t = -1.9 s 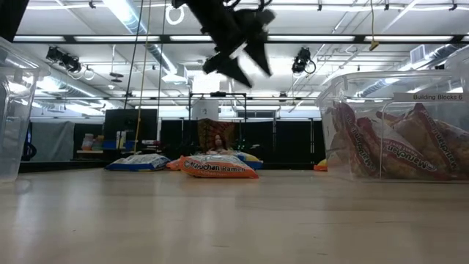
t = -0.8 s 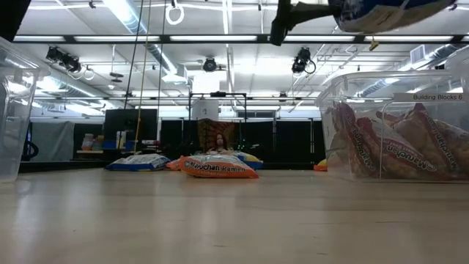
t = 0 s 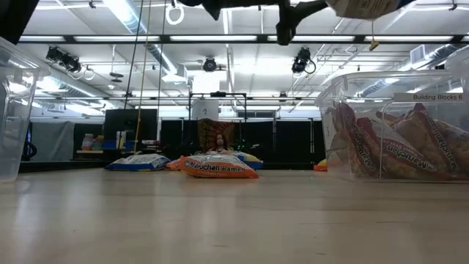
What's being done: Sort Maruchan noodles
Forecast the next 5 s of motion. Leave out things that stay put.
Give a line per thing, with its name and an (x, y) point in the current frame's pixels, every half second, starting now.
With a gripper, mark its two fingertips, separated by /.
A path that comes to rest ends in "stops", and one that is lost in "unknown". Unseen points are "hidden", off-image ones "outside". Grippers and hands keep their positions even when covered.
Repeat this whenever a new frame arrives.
blue and yellow ramen packet: (368, 1) (339, 5) (323, 8) (320, 9) (313, 12) (309, 15) hidden hidden hidden hidden hidden
robot's left gripper: outside outside outside outside outside outside (219, 1)/outside (225, 6)/outside (227, 4)/outside (226, 7)/outside (226, 8)/outside

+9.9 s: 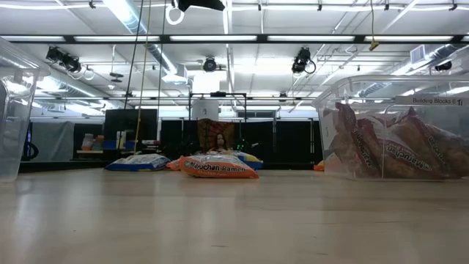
clear plastic bin: (468, 106) (468, 106) (468, 106) (468, 106) (468, 106) (459, 114) stops

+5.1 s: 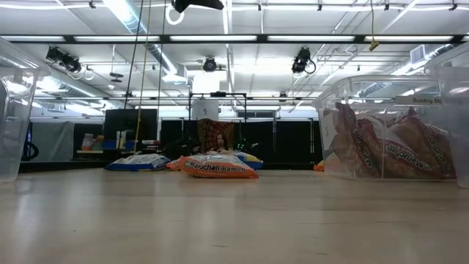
blue and yellow ramen packet: hidden hidden hidden hidden hidden hidden (302, 10) (322, 6) (343, 2) hidden hidden
robot's left gripper: (222, 7)/outside outside outside outside outside outside (283, 3)/outside (283, 4)/(285, 0) outside outside outside

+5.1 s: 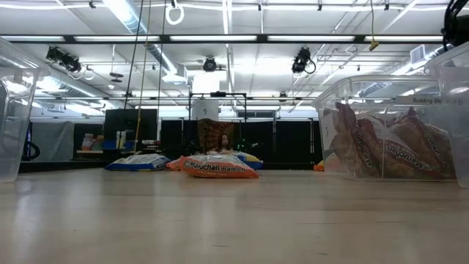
robot's left gripper: outside outside outside outside outside outside outside outside (220, 81)/(236, 73) (220, 136)/(220, 144) (224, 154)/(224, 166)

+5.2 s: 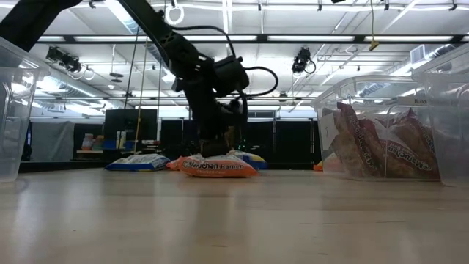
blue and yellow ramen packet: (243, 160) (253, 124) (264, 88) (264, 69) (258, 62) (251, 54) (248, 48) (262, 39) hidden hidden hidden
robot's left gripper: (225, 154)/(227, 167) (229, 158)/(229, 160) (245, 78)/(245, 78) (243, 57)/(244, 56) (242, 44)/(243, 43) (244, 14)/(245, 13) (249, 10)/(249, 8) (244, 19)/outside outside outside (186, 26)/(194, 4)
robot's right gripper: outside/(333, 1) outside/(322, 4) (296, 9)/(301, 15) (259, 23)/(265, 28) (250, 40)/(255, 43) (257, 17)/(253, 27) (261, 25)/(259, 28) (262, 24)/(262, 24) outside outside outside

